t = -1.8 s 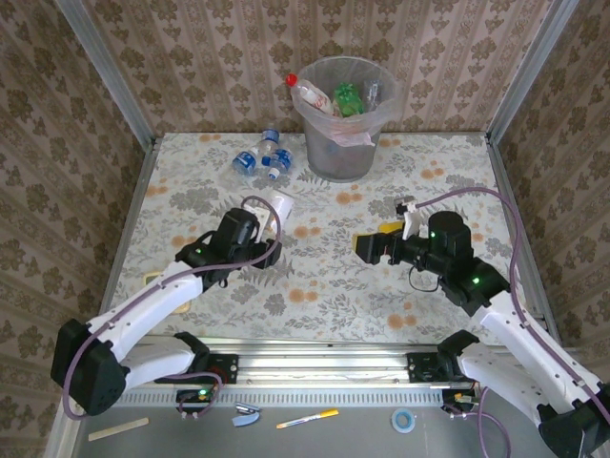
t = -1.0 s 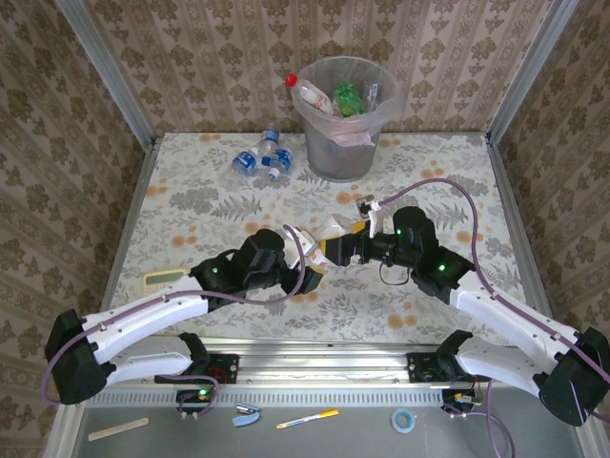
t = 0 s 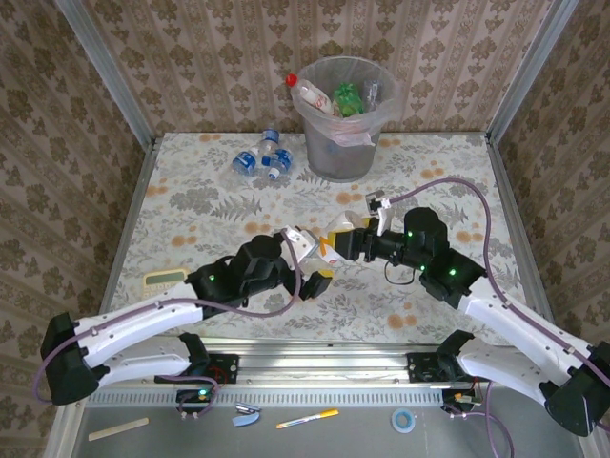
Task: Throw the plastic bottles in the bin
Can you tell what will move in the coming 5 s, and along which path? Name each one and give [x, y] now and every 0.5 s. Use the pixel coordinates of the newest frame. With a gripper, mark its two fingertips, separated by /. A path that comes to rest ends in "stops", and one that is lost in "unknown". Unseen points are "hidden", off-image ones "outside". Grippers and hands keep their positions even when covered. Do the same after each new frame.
white and orange label bottle: [333, 242] [356, 222] [369, 174] [380, 120] [385, 88] [380, 91] [375, 94] stops
robot's left gripper: [304, 243]/[329, 271] [257, 228]/[291, 251] [227, 228]/[264, 248] [206, 227]/[246, 245] [201, 227]/[242, 243] [218, 233]/[257, 247] [213, 221]/[253, 227] [216, 203]/[251, 201] [243, 174]/[270, 175] [266, 160]/[288, 160] [273, 149]/[293, 148]
robot's right gripper: [330, 234]/[344, 226] [349, 220]/[367, 210] [369, 191]/[392, 178] [371, 129]/[401, 115] [390, 69]/[424, 60] [374, 53]/[406, 54] [386, 79]/[425, 80] [386, 155]/[420, 152] [385, 219]/[414, 214] [394, 244]/[420, 240] [396, 256]/[422, 253]

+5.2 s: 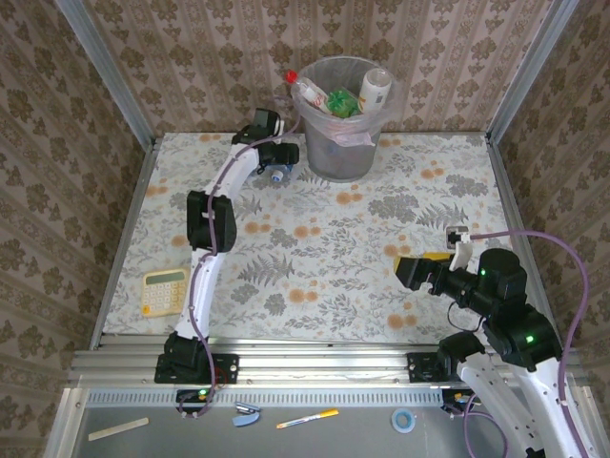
blue-label bottle with white cap: [283, 163] [285, 164] [285, 167] [280, 164] [267, 151] [283, 115] [302, 100] [319, 91] [337, 83] stops
robot's left gripper: [273, 156]/[294, 156] [278, 162]/[299, 163] [279, 174]/[294, 175] [273, 180]/[288, 181] [256, 177]/[274, 177] [269, 142]/[287, 144] [306, 88]/[334, 87] [240, 53]/[277, 53] [214, 122]/[250, 119] [209, 151]/[239, 151] [215, 165]/[241, 166]
robot's right gripper: [396, 258]/[422, 255] [396, 260]/[422, 258] [396, 260]/[422, 258] [394, 260]/[421, 257] [387, 250]/[414, 247] [384, 245]/[412, 240] [385, 242]/[413, 236] [385, 242]/[413, 236] [387, 247]/[415, 241] [388, 251]/[416, 245] [386, 251]/[414, 247]

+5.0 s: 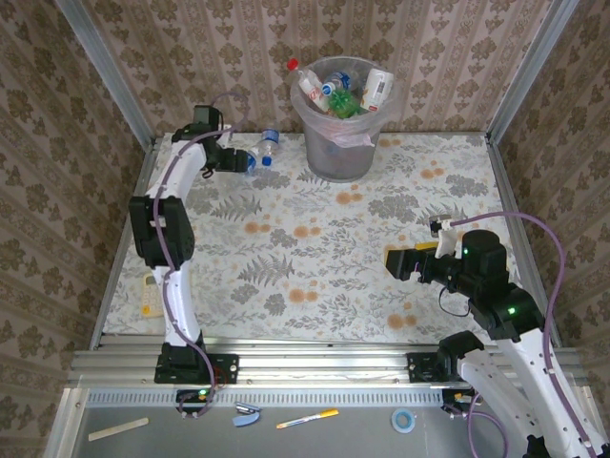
blue-label bottle with white cap: [240, 167] [240, 167] [239, 166] [238, 172] [236, 182] [240, 167] [249, 138] [266, 120] [284, 107] [303, 94] [326, 96]
robot's left gripper: [214, 165]/[241, 166] [222, 173]/[247, 174] [229, 179]/[244, 179] [229, 189]/[242, 188] [228, 198]/[242, 197] [234, 185]/[248, 184] [243, 154]/[257, 156] [260, 136]/[274, 139] [274, 124]/[287, 128] [294, 103]/[307, 108] [320, 111]/[332, 117]
robot's right gripper: [386, 251]/[414, 247] [386, 252]/[414, 248] [386, 252]/[414, 248] [385, 245]/[413, 242] [381, 239]/[410, 234] [379, 233]/[408, 225] [378, 230]/[407, 222] [379, 230]/[409, 221] [380, 230]/[410, 221] [381, 230]/[411, 221] [380, 208]/[409, 201]

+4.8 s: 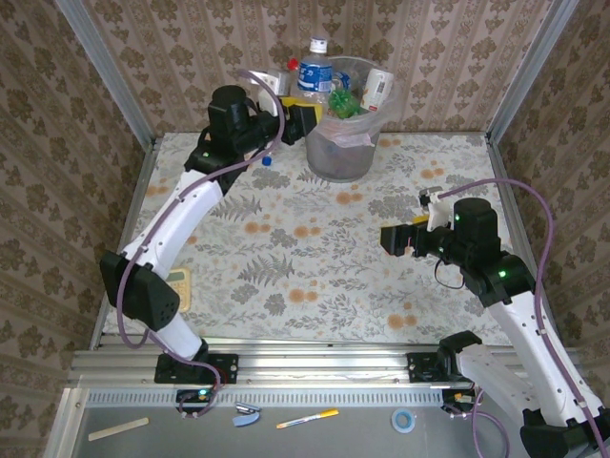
blue-label bottle with white cap: [314, 86] [345, 112] [363, 130] [362, 135] [363, 151] [368, 158] [372, 142] [378, 86] [384, 31] [386, 94] [389, 157]
robot's left gripper: [307, 103]/[319, 108] [334, 128]/[344, 137] [351, 144]/[360, 154] [350, 151]/[358, 161] [351, 165]/[358, 175] [357, 170]/[363, 180] [324, 157]/[345, 178] [243, 156]/[275, 174] [228, 161]/[262, 173] [223, 163]/[257, 172] [234, 181]/[265, 184]
robot's right gripper: [382, 228]/[412, 220] [367, 165]/[390, 154] [357, 147]/[377, 138] [359, 146]/[380, 140] [359, 143]/[383, 138] [356, 143]/[370, 141] [364, 125]/[380, 121] [392, 51]/[418, 41] [370, 20]/[398, 11] [351, 62]/[388, 54] [375, 124]/[412, 122]

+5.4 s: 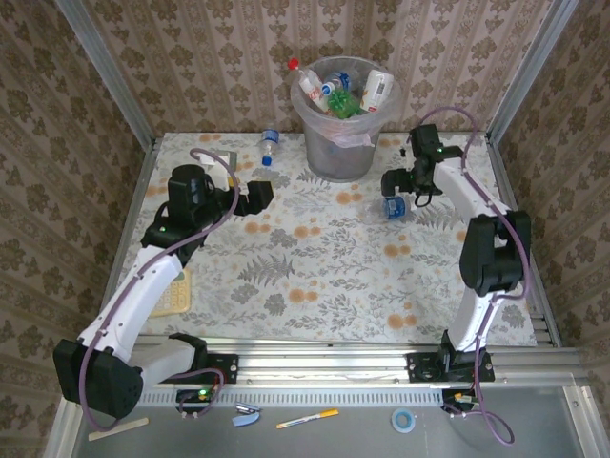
blue-label bottle with white cap: [391, 208] [390, 207] [389, 205] [390, 195] [386, 147] [368, 104] [357, 71] [363, 67] stops
robot's left gripper: [240, 180]/[269, 184] [235, 182]/[265, 185] [227, 185]/[258, 186] [222, 185]/[253, 187] [221, 181]/[252, 183] [222, 180]/[253, 182] [226, 188]/[257, 187] [228, 170]/[259, 164] [243, 164]/[268, 161] [258, 162]/[277, 159] [265, 164]/[270, 163]
robot's right gripper: [389, 190]/[421, 189] [380, 200]/[411, 203] [374, 195]/[401, 207] [385, 204]/[400, 210] [369, 145]/[388, 140] [349, 67]/[379, 62] [355, 90]/[390, 88] [372, 132]/[407, 130] [386, 182]/[421, 182] [385, 189]/[420, 190] [379, 186]/[412, 188]

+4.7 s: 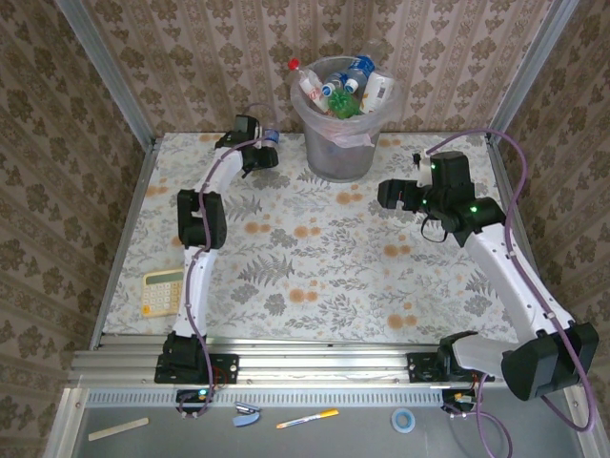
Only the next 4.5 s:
small clear bottle with blue cap: [270, 142] hidden [132, 226] [129, 245] [126, 253] [141, 241] [167, 222] [193, 203] [290, 194] [329, 198]
robot's left gripper: [261, 164]/[274, 161] [266, 165]/[266, 164] [255, 184]/[262, 184] [192, 194]/[224, 184] [127, 266]/[157, 242] [118, 268]/[142, 243] [129, 254]/[143, 240] [172, 214]/[186, 207] [297, 184]/[309, 191] [333, 196]/[342, 205]
robot's right gripper: [384, 189]/[419, 190] [374, 184]/[405, 187] [364, 187]/[392, 191] [361, 190]/[389, 194] [356, 198]/[382, 201] [355, 205]/[380, 208] [353, 208]/[379, 211] [351, 203]/[376, 206] [342, 176]/[359, 176] [332, 180]/[346, 180]

